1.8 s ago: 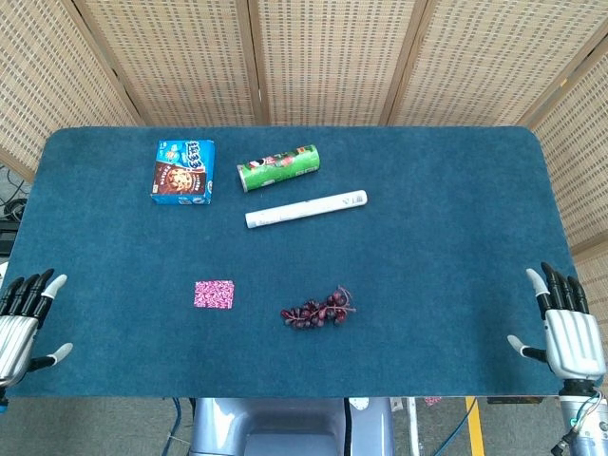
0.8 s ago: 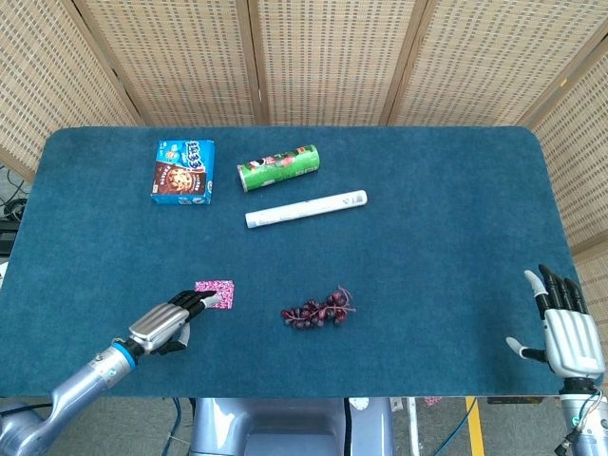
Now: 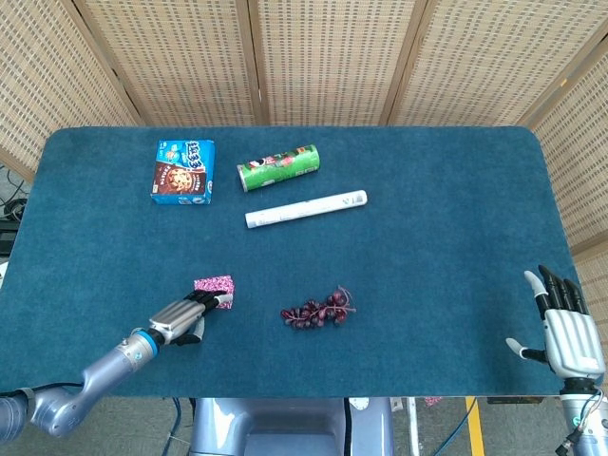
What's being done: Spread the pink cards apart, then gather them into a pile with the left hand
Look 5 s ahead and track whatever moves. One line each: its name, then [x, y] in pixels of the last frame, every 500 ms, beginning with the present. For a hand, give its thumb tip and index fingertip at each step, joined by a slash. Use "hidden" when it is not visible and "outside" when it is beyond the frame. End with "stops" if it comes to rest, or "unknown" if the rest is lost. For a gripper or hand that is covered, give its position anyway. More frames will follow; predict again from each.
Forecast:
pink patterned card: [214, 290] [195, 272] [179, 263] stops
pink patterned card: [214, 294] [214, 292] [214, 292] [214, 291] [215, 290] [229, 275] [241, 268] stops
left robot hand: [202, 320]/[231, 297] [188, 303]/[216, 280] [178, 296]/[204, 271] [186, 304]/[214, 279] [202, 317]/[232, 295] [219, 304]/[246, 282] [230, 295]/[254, 267] [212, 306]/[230, 264] [200, 316]/[214, 275] [203, 313]/[215, 277] [206, 311]/[217, 278]

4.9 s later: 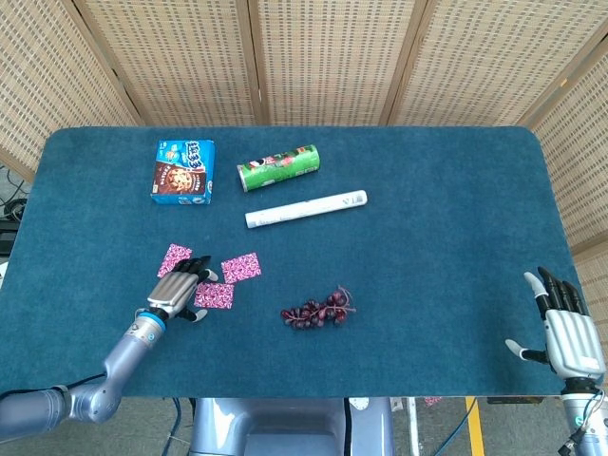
pink patterned card: [214, 295] [214, 295] [214, 295] [213, 294] [211, 292] [189, 275] [170, 262] [172, 257] [177, 259] stops
left robot hand: [205, 312]/[217, 278] [206, 311]/[217, 279] [207, 311]/[217, 279] [206, 309]/[215, 279] [205, 306]/[212, 278] [184, 288]/[189, 261] [168, 275]/[166, 251] [172, 270]/[165, 251] [177, 271]/[168, 255] [180, 276]/[168, 260] [177, 270]/[166, 256]

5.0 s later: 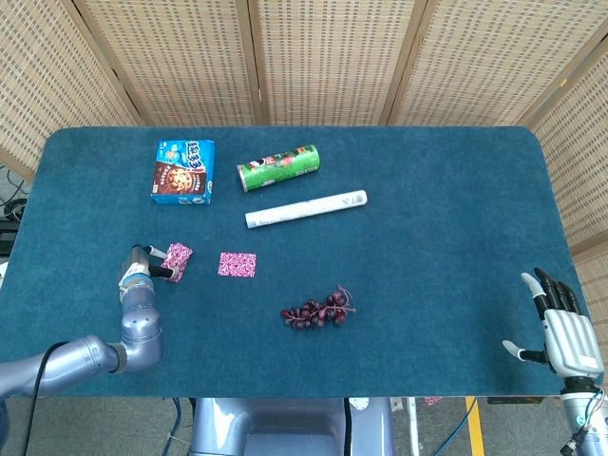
pink patterned card: [237, 264] [237, 264] [237, 264] [237, 264] [237, 264] [237, 265] [237, 266] [237, 266] [237, 265] [233, 262] [213, 254]
left robot hand: [177, 270]/[166, 256] [184, 268]/[167, 245] [195, 268]/[179, 230] [212, 278]/[209, 232] [225, 283]/[223, 241] [231, 283]/[231, 247] [235, 282]/[235, 251] [235, 280]/[234, 252] [234, 279]/[233, 252] [231, 275]/[227, 250] [212, 267]/[205, 245]

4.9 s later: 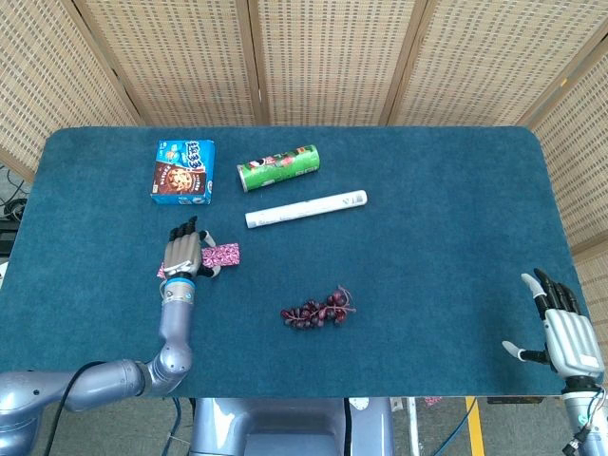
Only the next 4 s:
pink patterned card: [220, 256] [181, 249] [180, 256] stops
left robot hand: [219, 268]/[214, 245] [183, 262]/[172, 242] [181, 267]/[169, 255] [178, 269]/[164, 256] [182, 267]/[168, 256] [183, 267]/[163, 250] [181, 259]/[157, 234] [155, 245]/[129, 196] [112, 280]/[87, 214]

